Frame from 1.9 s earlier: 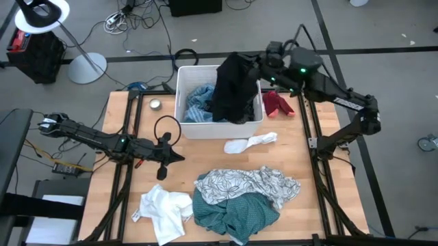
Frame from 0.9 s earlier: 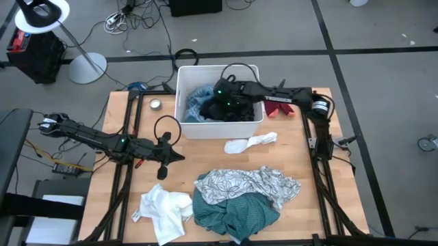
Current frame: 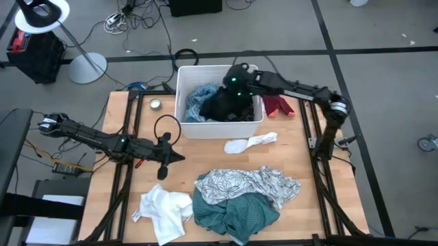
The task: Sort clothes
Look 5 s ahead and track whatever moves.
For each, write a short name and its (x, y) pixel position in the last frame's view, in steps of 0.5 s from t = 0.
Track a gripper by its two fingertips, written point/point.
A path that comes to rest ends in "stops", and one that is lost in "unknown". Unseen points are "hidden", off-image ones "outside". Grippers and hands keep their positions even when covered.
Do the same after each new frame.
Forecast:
robot's left gripper: (185, 159)/(185, 159) (187, 157)/(187, 157) (187, 157)/(187, 157) (186, 164)/(186, 164) (194, 182)/(194, 182) (208, 204)/(208, 204) (207, 204)/(209, 209) (202, 202)/(205, 206) (203, 206)/(205, 212) (205, 210)/(205, 210) (207, 190)/(207, 190)
robot's right gripper: (221, 100)/(227, 96) (238, 102)/(244, 96) (250, 141)/(253, 134) (260, 163)/(263, 157) (259, 163)/(262, 157) (260, 167)/(262, 161) (265, 177)/(266, 170) (267, 180)/(268, 172) stops

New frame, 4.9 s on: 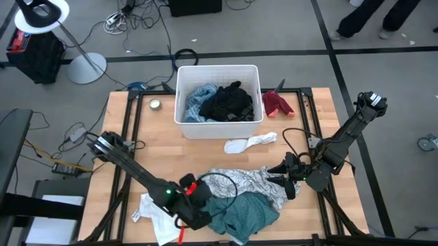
teal checked garment: (235, 211) (235, 196) (229, 182) (219, 143) (210, 104) (200, 79) (192, 75) (197, 84) (208, 100) (207, 106) (207, 107)
grey-white patterned garment: (249, 185) (253, 179) stops
robot's left gripper: (208, 197)/(208, 197) (208, 169)/(208, 169) (208, 138)/(208, 138) (202, 85)/(202, 85) (189, 25)/(189, 25) outside outside (209, 13)/(209, 13) (201, 63)/(201, 63) (207, 83)/(207, 83) (210, 99)/(210, 99)
robot's right gripper: (267, 179)/(268, 172) (264, 182)/(265, 175) (259, 183)/(261, 176) (256, 179)/(259, 172) (252, 170)/(256, 164) stops

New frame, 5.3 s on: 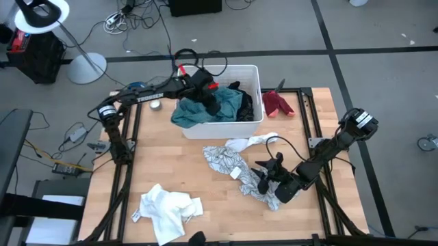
black garment: (227, 104) (230, 104) (233, 104) stops
robot's left gripper: (216, 103)/(216, 103) (223, 106)/(223, 106) (223, 103)/(226, 106) (223, 98)/(226, 102) (216, 111)/(216, 116) (208, 128)/(208, 135) (190, 147)/(190, 152) (186, 149)/(186, 155) (187, 150)/(186, 156) (187, 162)/(185, 167) (186, 164)/(185, 170)
robot's right gripper: (252, 168)/(255, 162) (251, 169)/(255, 162) (251, 169)/(255, 162) (251, 169)/(255, 162) (252, 169)/(255, 162) (252, 169)/(255, 163) (259, 162)/(262, 156) (275, 136)/(279, 133) (280, 123)/(285, 121) (282, 116)/(288, 115) (283, 110)/(292, 109)

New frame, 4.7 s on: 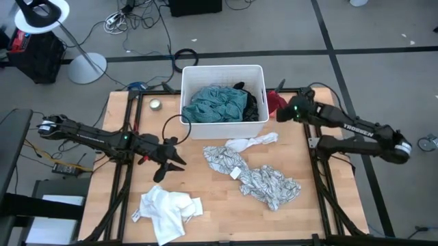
maroon sock with pink toe: (281, 103) (280, 103) (279, 102) (280, 104) (285, 110) (281, 106) (272, 97) (250, 89) (232, 92) stops
maroon sock with pink toe: (271, 105) (271, 105) (271, 105) (273, 107) (279, 115) (277, 119) stops
robot's left gripper: (186, 164)/(185, 170) (186, 164)/(185, 170) (187, 160)/(185, 166) (186, 162)/(184, 168) (186, 162)/(184, 168) (186, 162)/(184, 168) (186, 162)/(184, 168) (188, 156)/(187, 162) (188, 151)/(187, 157) stops
robot's right gripper: (284, 112)/(291, 112) (278, 111)/(287, 109) (281, 114)/(289, 112) (287, 115)/(287, 115) (296, 116)/(297, 116) (289, 103)/(289, 103) (277, 90)/(277, 90) (253, 82)/(253, 82) (228, 90)/(229, 89) (229, 87)/(233, 83) (265, 88)/(273, 83)

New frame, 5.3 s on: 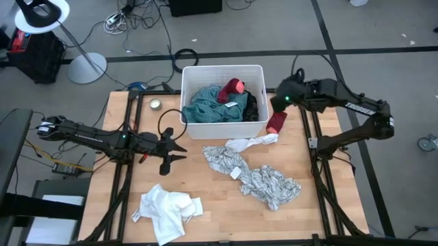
maroon sock with pink toe: (276, 121) (276, 121) (276, 121) (276, 121) (275, 122) (281, 118) (288, 113) (291, 101) (267, 86) (230, 84) (214, 92)
robot's right gripper: (281, 95)/(292, 90) (283, 109)/(297, 105) (280, 112)/(292, 112) (275, 120)/(287, 120) (274, 122)/(283, 122) (279, 120)/(280, 120) (288, 117)/(288, 117) (293, 102)/(293, 102) (270, 91)/(270, 91) (230, 86)/(231, 86) (210, 97)/(210, 97)

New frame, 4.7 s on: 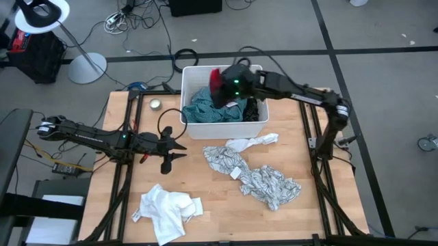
grey-white patterned garment: (253, 177) (253, 177) (253, 177) (253, 177) (253, 177) (253, 177) (253, 177) (253, 177) (252, 178) (248, 171) (244, 163)
maroon sock with pink toe: (216, 85) (213, 97) (214, 98) stops
robot's right gripper: (218, 89)/(218, 89) (213, 99)/(213, 99) (217, 111)/(218, 110) (215, 107)/(220, 103) (228, 96)/(235, 90) (251, 126)/(258, 117) (255, 169)/(259, 160) (255, 181)/(259, 171) (253, 186)/(255, 176) (246, 178)/(246, 177) (246, 167)/(247, 166)

